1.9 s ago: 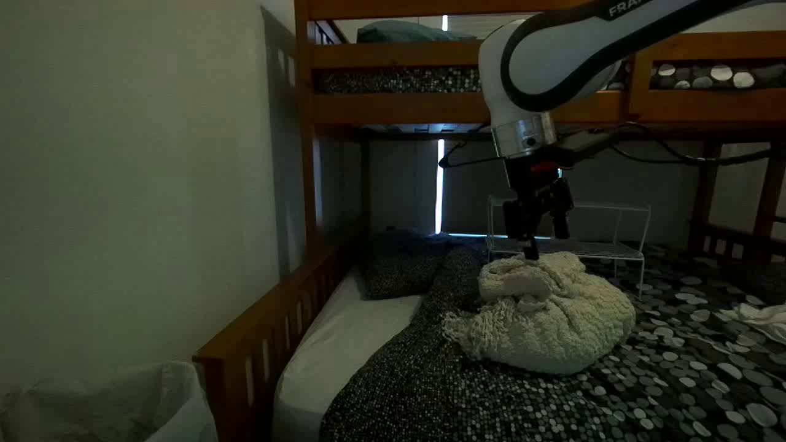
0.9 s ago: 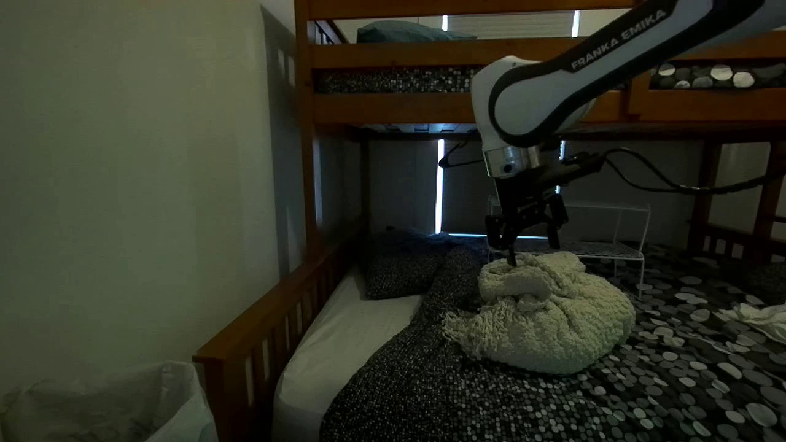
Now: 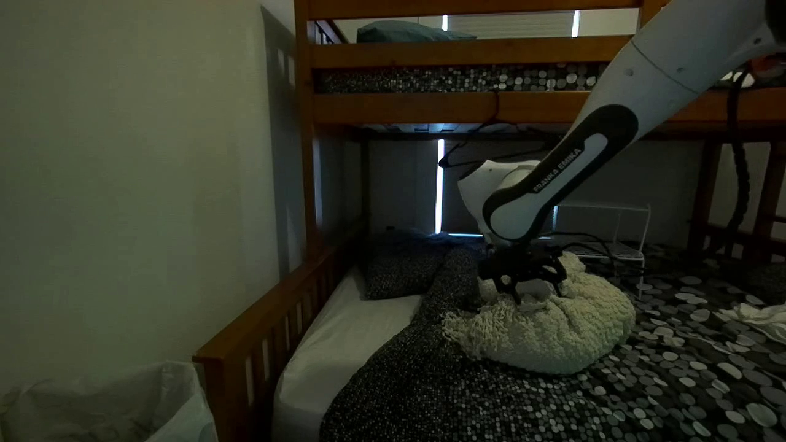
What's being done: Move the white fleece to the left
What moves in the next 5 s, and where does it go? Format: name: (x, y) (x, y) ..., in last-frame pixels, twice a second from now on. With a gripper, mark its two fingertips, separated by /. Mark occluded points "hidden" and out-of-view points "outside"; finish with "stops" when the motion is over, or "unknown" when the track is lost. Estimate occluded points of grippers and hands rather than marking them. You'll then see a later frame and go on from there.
white fleece blanket: (547, 316) (547, 316) (547, 316) (546, 315) (547, 318) (545, 317) (538, 311) (517, 299) (481, 293) (478, 294) (452, 295)
gripper: (559, 294)/(521, 302) (556, 297)/(520, 305) (535, 308)/(502, 307) (518, 320)/(489, 316) (531, 332)/(505, 334) (523, 337)/(510, 337) (513, 330)/(511, 330) (466, 285)/(466, 285) (418, 269)/(418, 269) (417, 269)/(417, 269) (376, 261)/(376, 261)

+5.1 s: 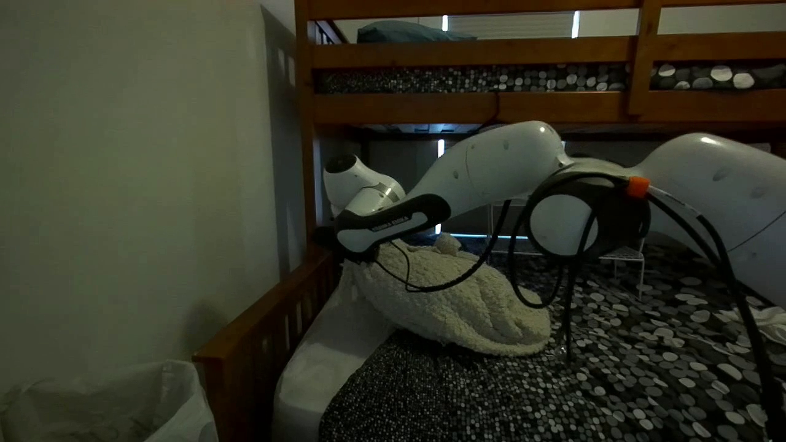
white fleece blanket: (445, 296) (420, 296) (396, 291) (373, 284) (365, 290) (375, 304) (384, 311) stops
gripper: (363, 259)/(363, 259) (329, 242)/(329, 242) (303, 217)/(303, 217) (283, 188)/(283, 188) (283, 198)/(283, 198) (308, 235)/(308, 235) (353, 258)/(353, 258) (383, 266)/(375, 263) (380, 254)/(353, 251) (408, 225)/(375, 230) (416, 221)/(384, 228)

